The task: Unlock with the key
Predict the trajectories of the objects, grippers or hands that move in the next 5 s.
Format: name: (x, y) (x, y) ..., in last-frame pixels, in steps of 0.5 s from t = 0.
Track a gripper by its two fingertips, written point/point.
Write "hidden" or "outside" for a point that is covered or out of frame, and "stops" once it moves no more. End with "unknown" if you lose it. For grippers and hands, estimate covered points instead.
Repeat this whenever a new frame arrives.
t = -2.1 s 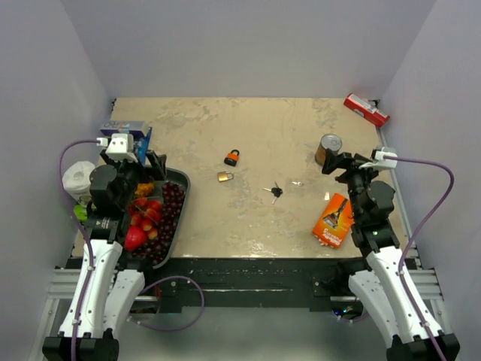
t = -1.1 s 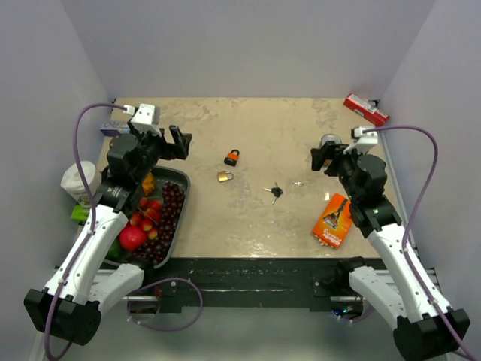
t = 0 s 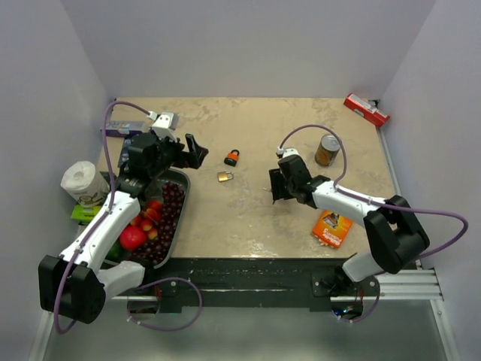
bunch of black-headed keys: (275, 192) (275, 192) (275, 192) (269, 190) (263, 189) (257, 187) (249, 188) (242, 189) hidden hidden hidden
robot's left gripper: (184, 145)/(207, 150) (186, 146)/(208, 151) (187, 147)/(208, 151) (187, 147)/(209, 152) (199, 147)/(218, 156) (228, 162)/(237, 175) (234, 168)/(241, 180) (232, 170)/(242, 176) (228, 179)/(240, 179) (225, 180)/(236, 179) (228, 178)/(235, 177)
robot's right gripper: (275, 192)/(290, 189) (273, 192)/(282, 190) (274, 189)/(280, 188) (275, 184)/(275, 184) (275, 182)/(275, 182) (258, 183)/(258, 183) (249, 182)/(249, 182) (244, 184)/(244, 184) (233, 185)/(233, 185) (237, 183)/(237, 183) (232, 186)/(232, 186)

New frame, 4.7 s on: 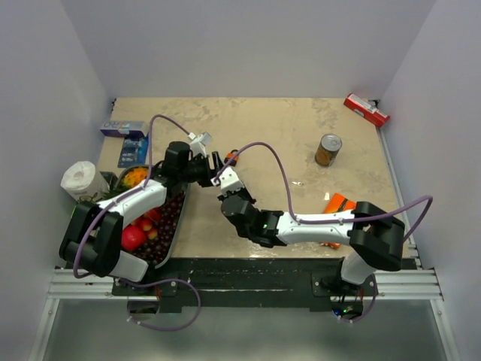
bunch of black-headed keys: hidden hidden hidden hidden (232, 186) (234, 193) (236, 199) (236, 200) (237, 199) (258, 187) (280, 180)
robot's left gripper: (225, 180)/(236, 178) (229, 179)/(235, 178) (234, 180)/(234, 180) (232, 177)/(232, 177) (235, 172)/(235, 172) (237, 180)/(237, 180) (240, 185)/(240, 185) (240, 187)/(240, 187) (242, 186)/(242, 186) (227, 163)/(242, 177) (215, 159)/(236, 166)
robot's right gripper: (235, 184)/(235, 184) (232, 185)/(232, 185) (230, 186)/(230, 186) (229, 187)/(247, 178) (243, 181)/(255, 169) (238, 193)/(243, 183) (233, 198)/(236, 191) (235, 196)/(236, 193) (236, 194)/(236, 194) (260, 176)/(260, 176) (284, 176)/(284, 176)

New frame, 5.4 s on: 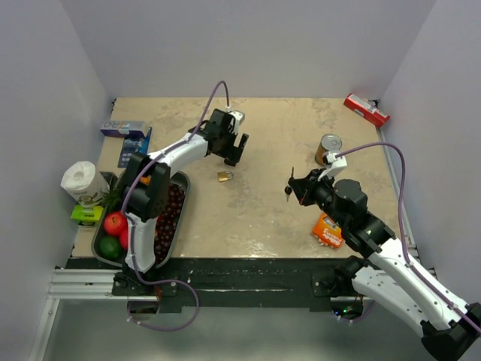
bunch of black-headed keys: (289, 186) (285, 187) (283, 188) (285, 190) (286, 194) (264, 201) (243, 204) (232, 203) (231, 199) (233, 196) (234, 196)
orange and black padlock: (232, 158) (232, 158) (232, 158) (230, 159) (220, 165) (229, 167) (232, 169) (235, 172) stops
brass padlock: (225, 177) (225, 177) (225, 177) (224, 179) (217, 188) stops
robot's left gripper: (218, 149)/(239, 158) (221, 154)/(240, 163) (225, 155)/(238, 162) (227, 159)/(237, 164) (215, 164)/(225, 164) (226, 169)/(234, 168) (230, 171)/(238, 171) (231, 174)/(240, 175) stops
robot's right gripper: (291, 180)/(291, 180) (285, 184)/(285, 184) (284, 185)/(284, 185) (285, 186)/(285, 186) (291, 189)/(291, 189) (263, 201)/(263, 201) (242, 201)/(242, 201) (232, 200)/(232, 200) (230, 199)/(230, 199) (233, 194)/(233, 194) (234, 194)/(234, 194)

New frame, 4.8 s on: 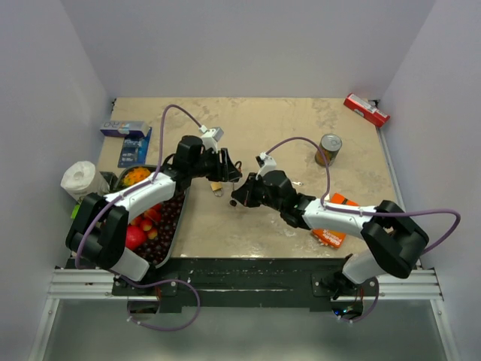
bunch of black-headed keys: (234, 196) (234, 194) (233, 190) (232, 185) (235, 184) (238, 181) (241, 179) (243, 178) (246, 176) (248, 174) (252, 171)
orange and black padlock: (236, 171) (237, 171) (237, 166) (236, 161) (240, 160) (242, 157) (244, 154) (246, 153) (249, 151) (251, 150) (255, 150)
robot's left gripper: (232, 173)/(241, 174) (233, 173)/(242, 175) (233, 169)/(242, 170) (232, 164)/(242, 165) (235, 162)/(244, 165) (237, 160)/(247, 162) (240, 158)/(250, 160) (242, 157)/(252, 160) (246, 155)/(255, 158) (247, 154)/(257, 158) (252, 155)/(262, 158)
robot's right gripper: (234, 194)/(234, 194) (234, 192)/(234, 192) (234, 187)/(234, 187) (234, 182)/(234, 182) (237, 181)/(237, 181) (239, 177)/(239, 177) (242, 174)/(242, 174) (244, 173)/(244, 173) (248, 170)/(248, 170) (250, 169)/(250, 169) (254, 165)/(254, 165)

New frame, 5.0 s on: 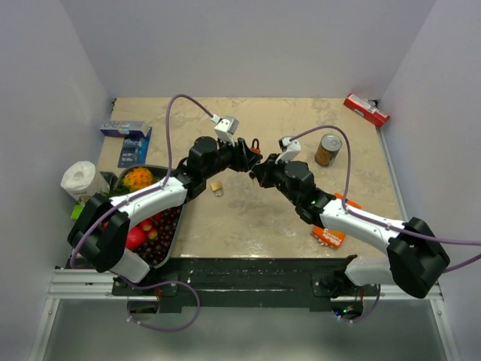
bunch of black-headed keys: (253, 171) (253, 171) (248, 191) (244, 200) (241, 198) (242, 198) (243, 198) (243, 198) (243, 198) (245, 195) (248, 191)
orange and black padlock: (256, 150) (256, 150) (251, 172) (247, 182) (245, 181) (246, 181) (247, 180) (247, 180) (246, 180) (247, 177) (249, 172)
robot's left gripper: (252, 155)/(262, 158) (252, 155)/(262, 158) (246, 169)/(256, 172) (244, 183)/(253, 186) (241, 180)/(250, 183) (242, 181)/(251, 184) (242, 181)/(251, 184) (242, 181)/(251, 184) (242, 182)/(251, 184) (243, 179)/(252, 182) (245, 175)/(254, 177)
robot's right gripper: (254, 165)/(254, 165) (255, 165)/(255, 165) (255, 174)/(259, 174) (254, 176)/(263, 176) (252, 193)/(263, 192) (245, 201)/(253, 200) (243, 199)/(248, 198) (241, 197)/(244, 196) (243, 197)/(243, 197) (244, 193)/(244, 193) (247, 188)/(247, 188)

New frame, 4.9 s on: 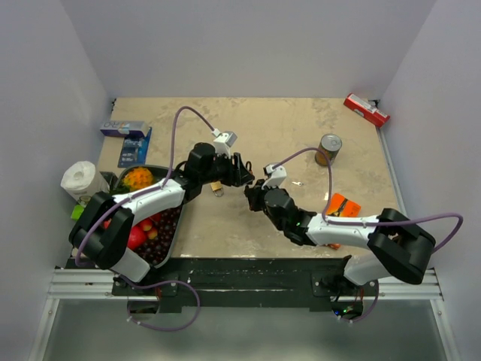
bunch of black-headed keys: (247, 192) (251, 186) (254, 185) (252, 188) (244, 204) (240, 209) (240, 210) (240, 210) (241, 210) (240, 210) (233, 214)
orange and black padlock: (249, 173) (253, 167) (256, 164) (256, 169) (249, 185) (247, 193) (247, 196) (246, 195) (246, 194) (245, 193) (241, 194)
robot's left gripper: (245, 175)/(254, 178) (251, 170)/(258, 173) (255, 167)/(262, 172) (254, 169)/(260, 174) (247, 186)/(251, 190) (247, 194)/(246, 202) (248, 196)/(246, 204) (248, 197)/(247, 205) (248, 197)/(248, 204) (241, 189)/(246, 195) (233, 193)/(242, 198)
robot's right gripper: (247, 188)/(247, 188) (252, 184)/(252, 184) (255, 181)/(255, 181) (252, 183)/(258, 180) (259, 183)/(272, 172) (251, 187)/(256, 171) (251, 195)/(253, 178) (248, 197)/(249, 184) (249, 189)/(250, 186) (251, 183)/(251, 183) (249, 187)/(250, 187)

